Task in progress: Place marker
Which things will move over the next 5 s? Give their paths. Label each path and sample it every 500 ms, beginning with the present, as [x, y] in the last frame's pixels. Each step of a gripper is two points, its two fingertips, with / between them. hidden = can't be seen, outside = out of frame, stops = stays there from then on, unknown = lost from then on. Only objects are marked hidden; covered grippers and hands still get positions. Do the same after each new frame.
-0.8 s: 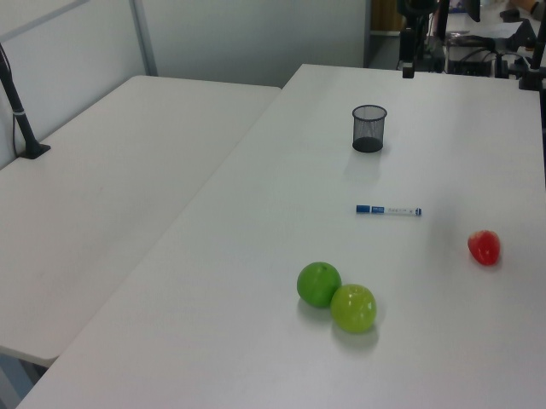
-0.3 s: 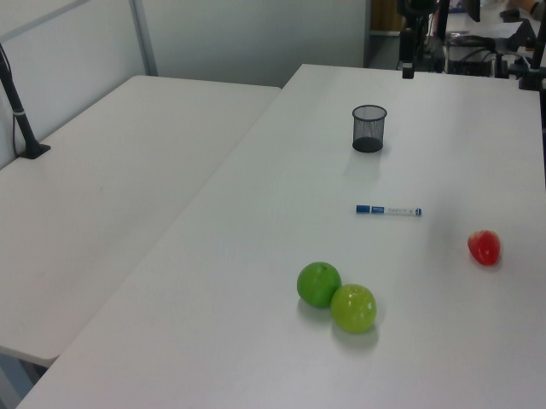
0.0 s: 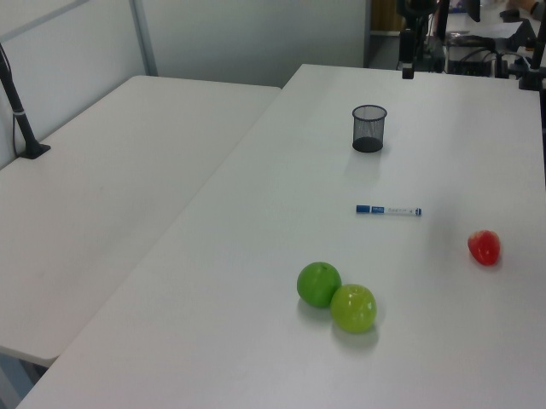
blue and white marker: [388, 210] [388, 210] [388, 210] [388, 210] [388, 210] [388, 210] [388, 210] [388, 209] [388, 209] [388, 190] [401, 142]
gripper: [416, 59]/[407, 77] [413, 59]/[404, 77] [403, 67]/[396, 86] [401, 97]/[396, 117] [393, 144]/[388, 164] [380, 174]/[375, 195] [375, 193]/[372, 215] [374, 204]/[373, 212] [373, 206]/[373, 210] [369, 199]/[368, 203] [385, 139]/[383, 143]

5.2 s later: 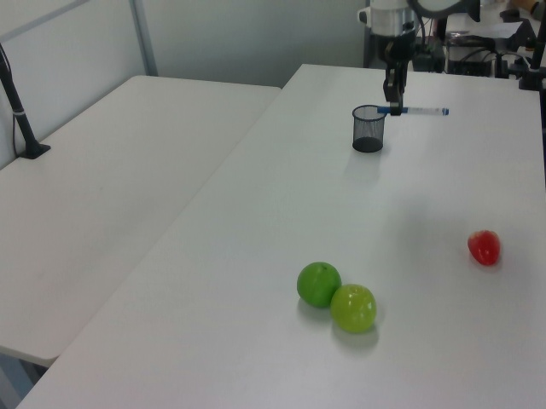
blue and white marker: [413, 111] [418, 84] [419, 65] [392, 59] [372, 70] [357, 88] [353, 102] [356, 108] [364, 120] stops
gripper: [396, 110]/[395, 114] [404, 81]/[401, 84] [406, 62]/[403, 65] [380, 50]/[377, 53] [365, 61]/[362, 64] [349, 80]/[345, 82] [346, 93]/[343, 96] [347, 95]/[343, 98] [354, 93]/[340, 104] [356, 89]/[338, 102] [354, 75]/[337, 89]

